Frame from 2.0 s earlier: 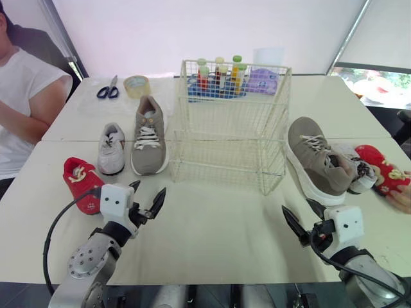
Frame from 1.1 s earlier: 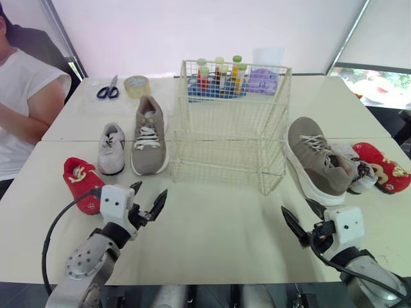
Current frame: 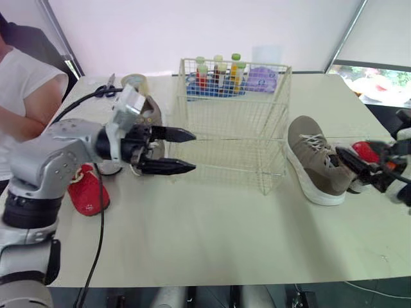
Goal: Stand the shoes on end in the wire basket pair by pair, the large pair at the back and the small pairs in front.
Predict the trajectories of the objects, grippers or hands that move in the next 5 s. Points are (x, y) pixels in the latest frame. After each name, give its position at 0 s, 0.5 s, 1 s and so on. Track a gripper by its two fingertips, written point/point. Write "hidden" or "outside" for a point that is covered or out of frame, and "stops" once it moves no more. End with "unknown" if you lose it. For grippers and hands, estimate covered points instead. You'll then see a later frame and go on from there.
large grey sneaker: (319, 161) (319, 161) (319, 161) (319, 161) (317, 160) (345, 117) (321, 56) (282, 36) (256, 51) (230, 66) (229, 59)
large grey sneaker: (150, 137) (150, 137) (150, 137) (150, 137) (150, 137) (150, 137) (144, 136) stops
small white shoe: (352, 167) (352, 167) (352, 167) (352, 167) (352, 167) (352, 167) (346, 163) (342, 160) stops
small white shoe: (111, 149) (111, 149) (111, 149) (111, 149) (111, 149) (111, 149) (105, 150) stops
cream wire basket: (231, 127) (231, 127) (231, 127) (231, 127) (231, 127) (231, 127) (226, 124) stops
small red shoe: (381, 168) (381, 168) (381, 168) (381, 168) (381, 168) (381, 168) (376, 162) (372, 158) stops
left gripper: (196, 137)/(196, 167) (196, 137)/(196, 166) (199, 135)/(202, 164) (200, 134)/(203, 163) (200, 133)/(205, 161) (200, 121)/(205, 149) (191, 86)/(196, 106) (181, 65)/(186, 78) (175, 65)/(181, 75) (169, 65)/(176, 72) (169, 63)/(176, 68)
right gripper: (335, 148)/(352, 145) (319, 170)/(334, 160) (328, 156)/(339, 156) (324, 167)/(329, 158) (328, 171)/(331, 164) (362, 133)/(366, 127) (355, 66)/(361, 57) (327, 41)/(333, 30) (304, 59)/(309, 47) (281, 76)/(285, 63) (293, 79)/(302, 68)

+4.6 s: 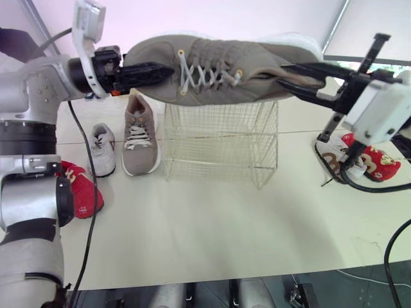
large grey sneaker: (225, 69) (230, 57) (236, 44) (233, 43) (231, 43) (228, 42) (230, 44) (246, 32) (271, 11) (265, 35) (258, 58)
left gripper: (168, 65)/(175, 71) (169, 63)/(176, 67) (170, 61)/(178, 63) (173, 65)/(180, 67) (175, 68)/(182, 71) (178, 72)/(184, 74) (178, 87)/(186, 90) (177, 98)/(184, 103) (175, 106)/(180, 115) (173, 106)/(179, 116) (176, 105)/(183, 115)
right gripper: (276, 80)/(281, 66) (297, 79)/(308, 69) (319, 79)/(335, 71) (296, 58)/(314, 55) (274, 37)/(293, 39) (252, 17)/(273, 22) (250, 19)/(271, 25) outside outside (273, 33)/(287, 15) (258, 80)/(273, 46)

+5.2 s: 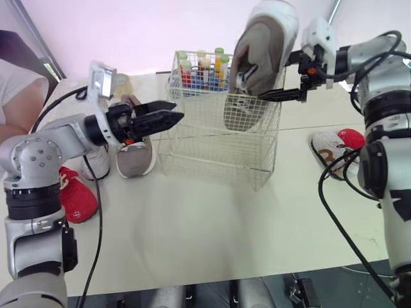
large grey sneaker: (259, 66) (252, 73) (254, 75) (258, 76) (261, 76) (263, 76) (265, 74) (267, 74) (267, 74) (270, 75) (275, 75)
large grey sneaker: (135, 137) (135, 137) (137, 136) (140, 135) (143, 134) (142, 134) (139, 120) (136, 10) (198, 10) (236, 12) (238, 16)
small white shoe: (335, 155) (335, 155) (337, 156) (339, 158) (342, 159) (343, 159) (343, 159) (345, 159) (345, 159) (346, 160) (348, 162)
small white shoe: (95, 153) (95, 153) (97, 152) (100, 150) (103, 149) (104, 148) (104, 147) hidden hidden (105, 145) (109, 144)
cream wire basket: (222, 120) (222, 120) (225, 120) (228, 120) (231, 121) (232, 121) (234, 119) (234, 119) (235, 119) (237, 120) (241, 121)
small red shoe: (365, 153) (365, 153) (367, 154) (370, 156) (373, 157) (374, 158) (374, 158) (376, 158) (376, 158) (376, 158) (380, 160)
left gripper: (177, 105)/(184, 115) (179, 105)/(186, 115) (158, 105)/(170, 109) (131, 106)/(150, 101) (118, 112)/(140, 104) (124, 119)/(139, 116) (124, 105)/(130, 103) outside outside outside outside
right gripper: (257, 97)/(273, 60) (287, 55)/(305, 14) (288, 54)/(310, 18) (283, 63)/(308, 33) (280, 67)/(308, 40) (281, 64)/(311, 36) (281, 64)/(313, 33) (279, 67)/(310, 37) (279, 74)/(313, 42) (281, 86)/(317, 61) (281, 110)/(317, 100)

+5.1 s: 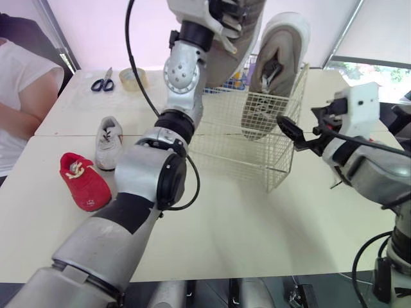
large grey sneaker: (275, 75) (275, 74) (258, 74) (256, 78) (254, 81) (254, 85) (256, 87) (258, 87) (261, 88) stops
large grey sneaker: (236, 16) (228, 14) (217, 16) (213, 28) (208, 40) (206, 65) (207, 79) (209, 81) (211, 83) stops
small white shoe: (348, 162) (348, 162) (345, 160) stops
cream wire basket: (241, 121) (243, 119) (236, 120) (232, 124) (227, 128) (223, 131) (222, 133) stops
small red shoe: (380, 160) hidden hidden hidden hidden (371, 155) stops
left gripper: outside outside outside outside (182, 0)/(195, 1) (170, 20)/(201, 34) (167, 49)/(201, 71) (173, 75)/(194, 97) (180, 102)/(188, 123) (191, 122)/(192, 146) (195, 129)/(198, 154)
right gripper: (277, 117)/(311, 108) (290, 127)/(292, 116) (283, 124)/(284, 114) (277, 121)/(290, 113) (271, 118)/(296, 111) (279, 100)/(310, 92) (300, 102)/(328, 93) (324, 121)/(346, 116) (347, 141)/(363, 140) (354, 158)/(375, 154) (345, 170)/(363, 158)

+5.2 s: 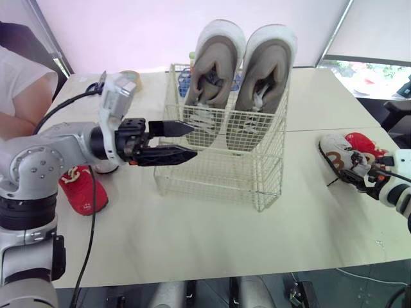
small white shoe: (344, 158) (348, 144) (304, 129) (261, 113) (226, 101) (228, 88) (238, 66) (249, 65) (249, 70) (281, 102) (267, 128)
left gripper: (195, 128)/(198, 153) (193, 124)/(196, 148) (186, 112)/(191, 132) (180, 100)/(186, 117) (176, 92)/(183, 104) (182, 92)/(189, 95) (190, 84)/(198, 84) (198, 87)/(207, 89) (192, 96)/(203, 99) (186, 112)/(192, 123) (190, 114)/(197, 126)
right gripper: (340, 173)/(353, 158) (356, 160)/(361, 153) (325, 144)/(329, 131) (294, 128)/(297, 109) (267, 116)/(268, 90) (272, 111)/(277, 86) (280, 80)/(295, 72) (266, 48)/(281, 51) (263, 58)/(274, 55) (287, 98)/(295, 87) (273, 126)/(278, 113)

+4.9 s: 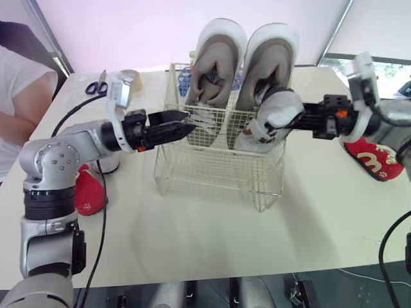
small white shoe: (269, 126) (259, 139) (255, 142) stops
small white shoe: (103, 147) (103, 147) (103, 147) (103, 147) (103, 147) (106, 140) (109, 132) (115, 111) (134, 40) (186, 71) (180, 92)
left gripper: (189, 114)/(196, 126) (193, 113)/(200, 126) (192, 113)/(200, 125) (167, 111)/(179, 121) (84, 107)/(112, 108) (77, 108)/(100, 107) (89, 112)/(103, 109) (99, 95)/(106, 93) (102, 0)/(111, 0) (170, 35)/(179, 37) (164, 66)/(172, 67)
right gripper: (275, 123)/(281, 110) (264, 138)/(269, 124) (264, 146)/(273, 111) (286, 132)/(302, 91) (266, 135)/(270, 73) (260, 140)/(263, 76) (258, 144)/(261, 83) (257, 146)/(261, 88) (264, 136)/(269, 83) (264, 133)/(270, 84) (257, 134)/(262, 84)

